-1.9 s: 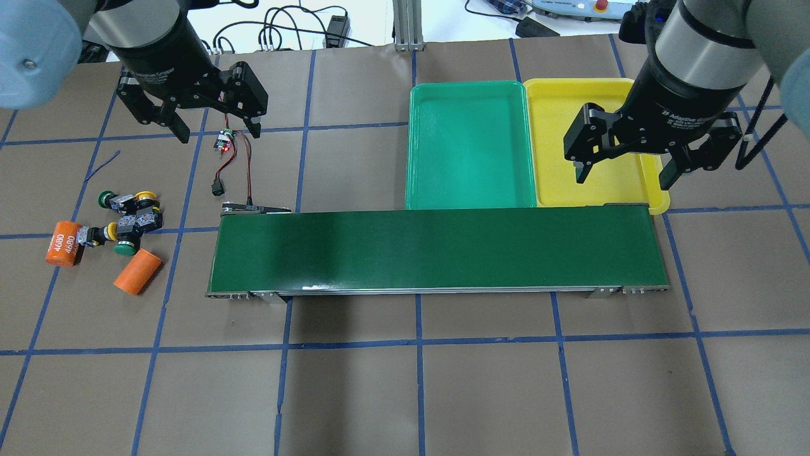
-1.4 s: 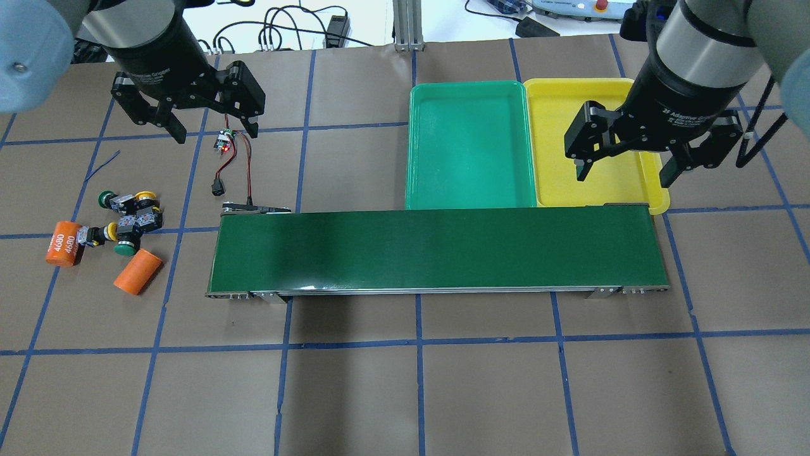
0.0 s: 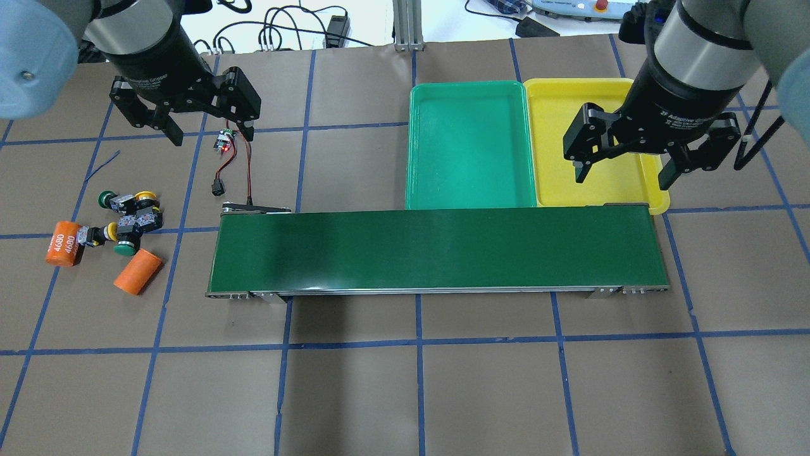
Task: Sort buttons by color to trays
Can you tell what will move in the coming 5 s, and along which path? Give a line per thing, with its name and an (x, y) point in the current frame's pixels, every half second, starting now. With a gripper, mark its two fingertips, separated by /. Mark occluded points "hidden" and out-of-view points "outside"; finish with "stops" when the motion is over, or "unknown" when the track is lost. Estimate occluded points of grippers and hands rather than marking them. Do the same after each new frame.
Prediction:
plain orange cylinder: (138, 271) (138, 271) (138, 271) (138, 271) (138, 271) (141, 273) (145, 261) (167, 229) (217, 208) (256, 223) (274, 240)
robot's left gripper: (185, 141)/(249, 137) (184, 142)/(248, 138) (151, 162)/(211, 160) (121, 201)/(170, 205) (110, 259)/(147, 274) (123, 277)/(154, 294) (132, 271)/(147, 284) (159, 228)/(168, 248) (209, 203)/(212, 226) (252, 227)/(252, 250) (261, 223)/(261, 261)

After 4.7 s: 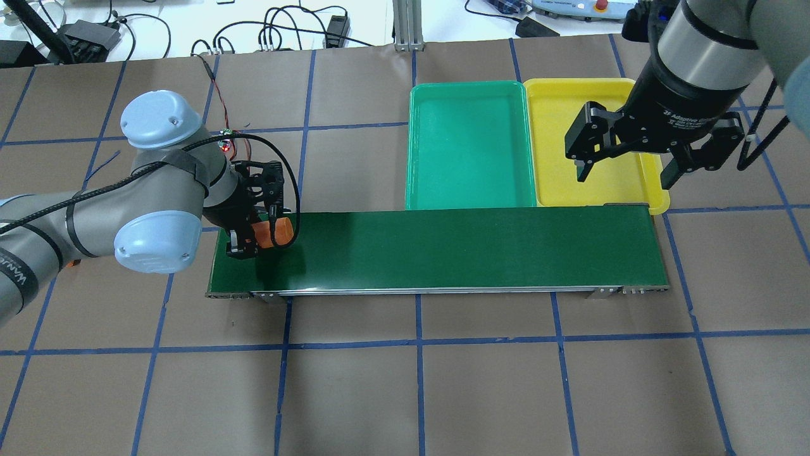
plain orange cylinder: (268, 233) (278, 245) (288, 254) (298, 252) (307, 248) (317, 248) (327, 248) (337, 247) (347, 247) (357, 247) (366, 247)
orange cylinder marked 4680: (65, 243) (65, 243) (65, 243) (65, 243) (65, 243) (63, 243) (59, 242) (57, 235) (96, 218) (167, 204) (215, 230)
robot's left gripper: (259, 230)/(259, 253) (257, 217)/(258, 260) (199, 201)/(207, 244) (87, 218)/(108, 252) (43, 230)/(81, 242) (39, 240)/(77, 245) (43, 260)/(71, 263) (43, 253)/(63, 259) (81, 225)/(91, 241) (161, 201)/(163, 223) (233, 220)/(229, 244)
robot's right gripper: (583, 175)/(660, 183) (583, 176)/(660, 184) (591, 174)/(668, 182) (605, 171)/(683, 179) (614, 170)/(692, 179) stops

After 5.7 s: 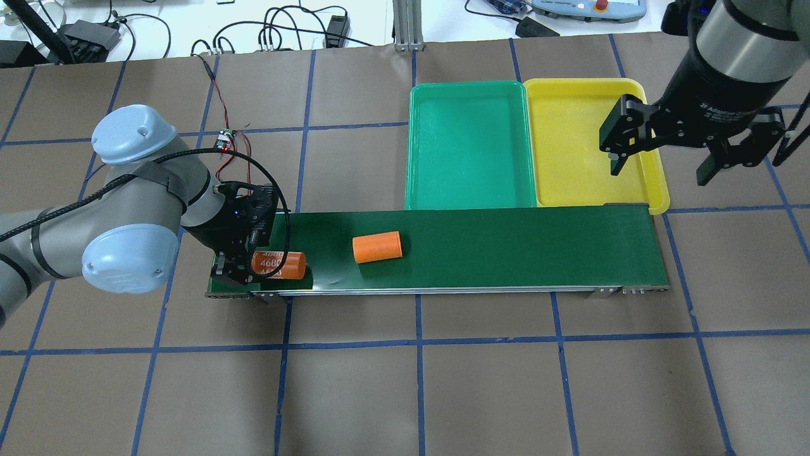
plain orange cylinder: (377, 247) (385, 246) (394, 247) (403, 246) (414, 246) (423, 246) (431, 246) (440, 246) (449, 245) (458, 244) (466, 244)
orange cylinder marked 4680: (278, 265) (292, 229) (300, 239) (305, 260) (317, 240) (327, 241) (335, 247) (343, 246) (353, 239) (361, 244) (369, 245)
yellow push button: hidden hidden (97, 234) (97, 234) (97, 234) (97, 234) (97, 234) (97, 229) (117, 215) (200, 214) (261, 231)
robot's left gripper: (264, 250)/(259, 279) (252, 223)/(249, 269) (163, 202)/(178, 242) (115, 182)/(143, 209) (87, 173)/(118, 193) (92, 210)/(100, 242) (103, 233)/(101, 260) (100, 235)/(98, 250) (116, 214)/(112, 230) (213, 208)/(205, 226) (275, 228)/(269, 247)
robot's right gripper: (616, 169)/(696, 179) (617, 169)/(696, 179) (627, 170)/(708, 178) (628, 170)/(709, 178) (625, 171)/(706, 179) (625, 171)/(706, 179) (625, 171)/(706, 179) (625, 172)/(705, 179) (612, 172)/(691, 182) (586, 176)/(661, 188) (587, 192)/(662, 203)

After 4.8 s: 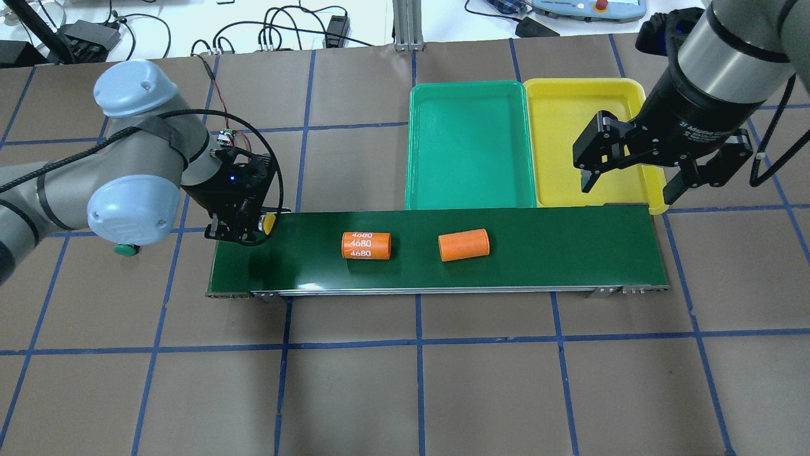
plain orange cylinder: (463, 244) (472, 244) (482, 244) (491, 244) (501, 244) (511, 244) (521, 243) (530, 243) (539, 243) (549, 243) (558, 242)
orange cylinder marked 4680: (366, 246) (375, 245) (384, 244) (393, 244) (402, 244) (412, 243) (422, 243) (432, 243) (442, 243) (451, 243) (461, 242)
yellow push button: (253, 225) (278, 241) (289, 244) (298, 244) (307, 244) (317, 244) (326, 244) (335, 244) (344, 243) (354, 243) (363, 243)
green push button: hidden (118, 203) hidden hidden (118, 203) (118, 203) (118, 201) (117, 194) (116, 188) (193, 211) (272, 236)
robot's left gripper: (260, 221)/(253, 239) (285, 238)/(281, 257) (267, 224)/(263, 261) (205, 203)/(208, 239) (129, 175)/(125, 217) (109, 171)/(95, 207) (126, 191)/(114, 219) (127, 194)/(119, 213) (127, 182)/(119, 203) (212, 187)/(207, 208) (294, 215)/(294, 237)

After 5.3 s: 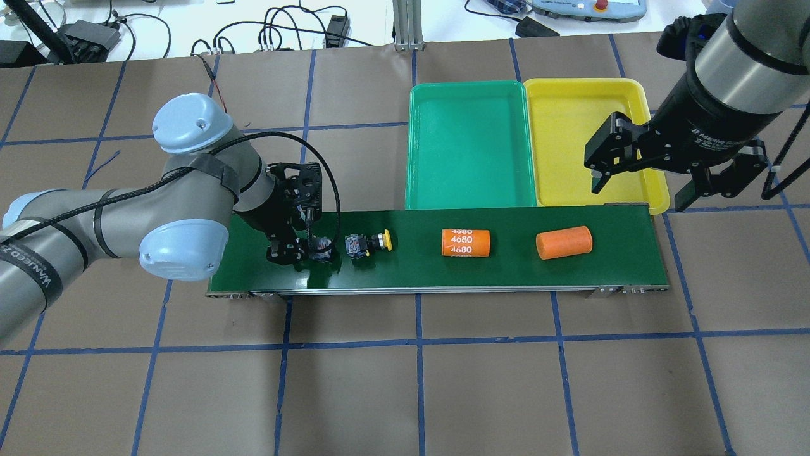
plain orange cylinder: (563, 242) (574, 242) (584, 242) (593, 242) (603, 242) (613, 242) (623, 241) (632, 241) (641, 241) (649, 241) (659, 241)
orange cylinder marked 4680: (466, 242) (476, 242) (485, 242) (495, 242) (504, 242) (513, 242) (522, 241) (531, 241) (540, 241) (549, 241) (559, 241)
yellow push button: (368, 243) (377, 243) (387, 243) (396, 243) (405, 243) (414, 242) (423, 242) (432, 242) (440, 242) (448, 242) (457, 242)
green push button: (311, 248) (317, 243) (325, 241) (334, 241) (342, 240) (351, 239) (361, 239) (369, 239) (378, 239) (385, 238) (394, 238)
green push button: hidden hidden (128, 236) (128, 236) (128, 236) (126, 235) (121, 231) (124, 221) (207, 223) (289, 241) (313, 255)
robot's left gripper: (303, 232)/(303, 257) (279, 234)/(279, 273) (192, 211)/(202, 247) (140, 199)/(158, 228) (110, 214)/(138, 239) (115, 235)/(141, 248) (115, 231)/(129, 239) (122, 216)/(131, 231) (212, 215)/(212, 234) (299, 235)/(293, 254) (304, 227)/(295, 260)
robot's right gripper: (597, 187)/(673, 204) (601, 187)/(676, 206) (605, 161)/(667, 206) (597, 172)/(639, 227) (565, 171)/(603, 223) (552, 173)/(588, 224) (545, 180)/(577, 229) (517, 184)/(544, 231) (493, 187)/(514, 232) (467, 191)/(485, 234) (461, 199)/(479, 241)

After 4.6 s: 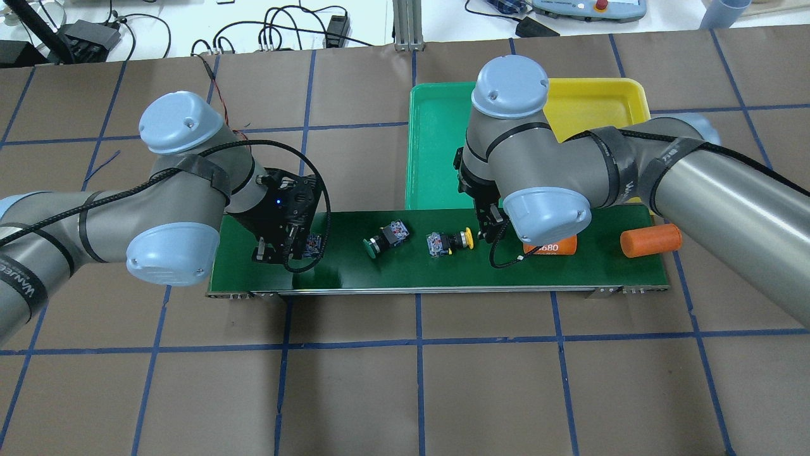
plain orange cylinder: (651, 241) (659, 241) hidden hidden (715, 247) stops
orange cylinder marked 4680: (551, 241) (560, 241) (569, 241) (578, 240) (587, 239) (595, 239) (604, 239) (612, 239) (621, 239) (630, 238) (637, 238)
yellow push button: (449, 242) (458, 242) (468, 242) (475, 240) (497, 220) (562, 174) (612, 159) (600, 152) (585, 157) (572, 161) (572, 161)
green push button: (386, 238) (395, 238) (404, 239) (413, 238) (421, 238) (429, 238) (438, 238) (446, 238) (454, 237) (462, 237) (468, 237)
green push button: (299, 243) (314, 254) (323, 253) (332, 253) (340, 253) (348, 252) (357, 252) (365, 252) (373, 252) (381, 252) (387, 252)
yellow push button: hidden hidden (152, 212) (152, 212) (151, 211) (146, 205) (158, 199) (219, 208) (259, 231) (295, 250) (299, 250)
robot's left gripper: (304, 236)/(298, 257) (299, 223)/(290, 257) (208, 199)/(200, 237) (168, 200)/(143, 231) (161, 210)/(141, 228) (159, 207)/(144, 221) (172, 202)/(161, 220) (241, 207)/(235, 228) (295, 234)/(294, 254) (292, 217)/(292, 254) (262, 164)/(274, 205)
robot's right gripper: (466, 192)/(484, 235) (461, 201)/(478, 243) (461, 218)/(479, 259) (464, 223)/(481, 261) (482, 219)/(490, 238) (556, 167)/(561, 186) (611, 151)/(614, 169) (595, 144)/(597, 162) (578, 135)/(582, 169) (562, 129)/(569, 171) (519, 152)/(530, 195)

